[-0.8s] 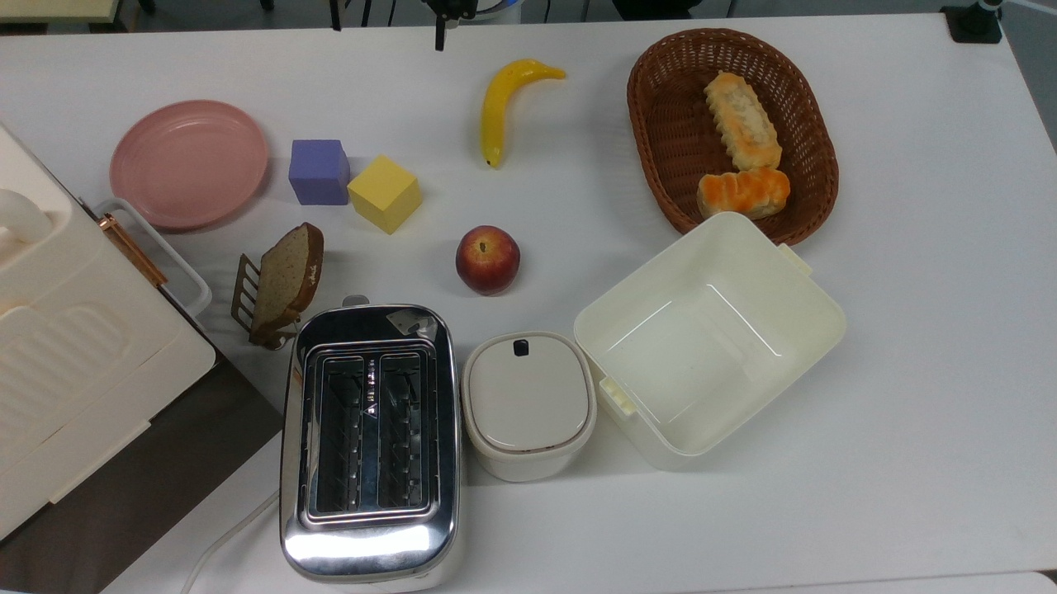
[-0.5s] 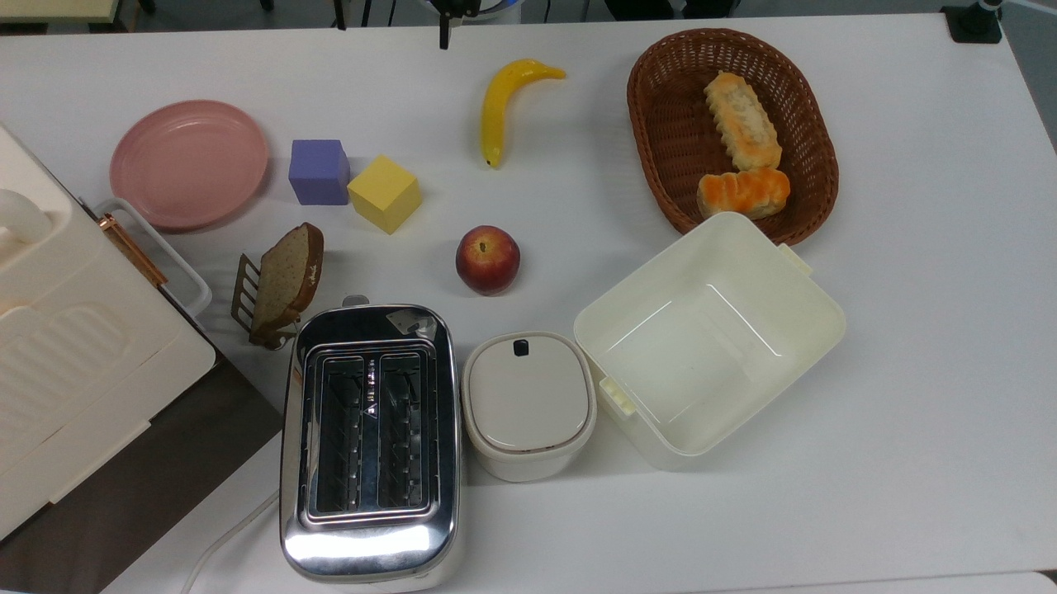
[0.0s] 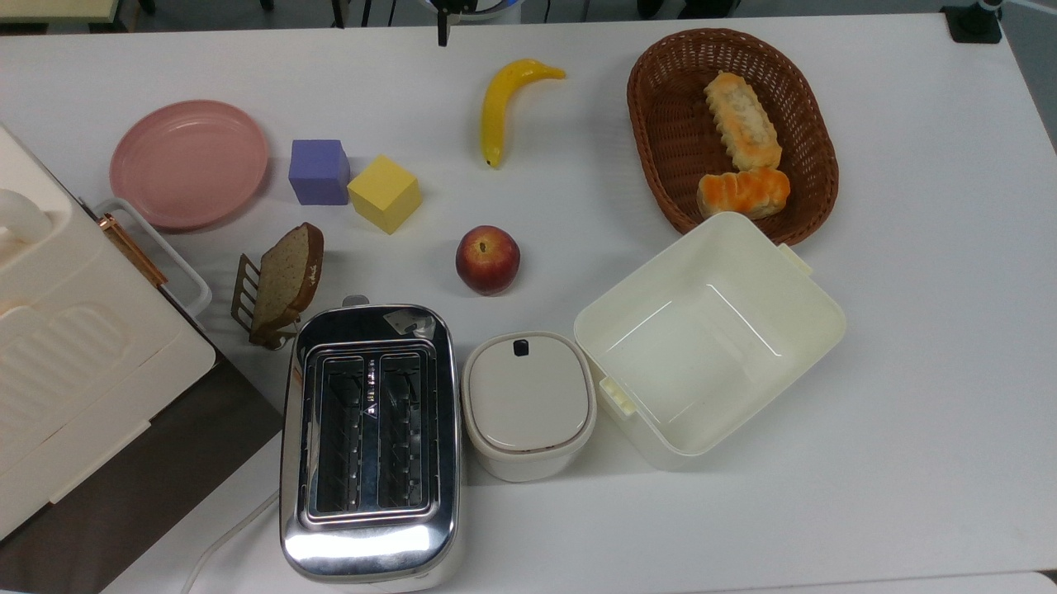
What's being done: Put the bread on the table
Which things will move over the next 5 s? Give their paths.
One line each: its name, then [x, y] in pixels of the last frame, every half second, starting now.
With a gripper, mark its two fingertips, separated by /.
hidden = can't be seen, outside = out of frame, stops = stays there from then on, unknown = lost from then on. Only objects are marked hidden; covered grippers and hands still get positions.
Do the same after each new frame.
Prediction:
gripper: [348, 25]/[440, 42] [348, 26]/[440, 42] [348, 26]/[440, 42] [362, 33]/[454, 46] [585, 61]/[659, 48] [669, 89]/[725, 66] [696, 92]/[745, 64] [703, 120]/[753, 96] [702, 125]/[754, 107] [709, 123]/[760, 104] [709, 131]/[760, 111]

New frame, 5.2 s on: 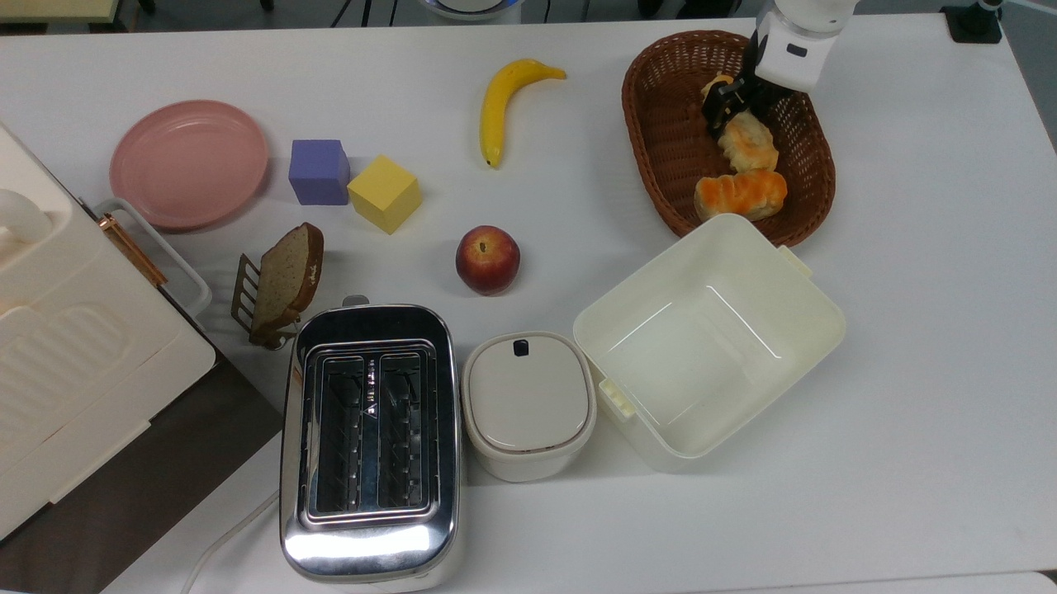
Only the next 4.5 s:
long ridged bread roll: [738, 124] [737, 125] [723, 125] [676, 105] [601, 123] [559, 143] [524, 170] [576, 205] stops
gripper: [714, 132]/[753, 117] [729, 129]/[737, 126] [719, 132]/[726, 131] [682, 83]/[690, 83] [583, 117]/[592, 118] [555, 129]/[570, 133] [523, 133]/[561, 143] [508, 123]/[581, 142] [416, 71]/[499, 100] [291, 11]/[381, 41]

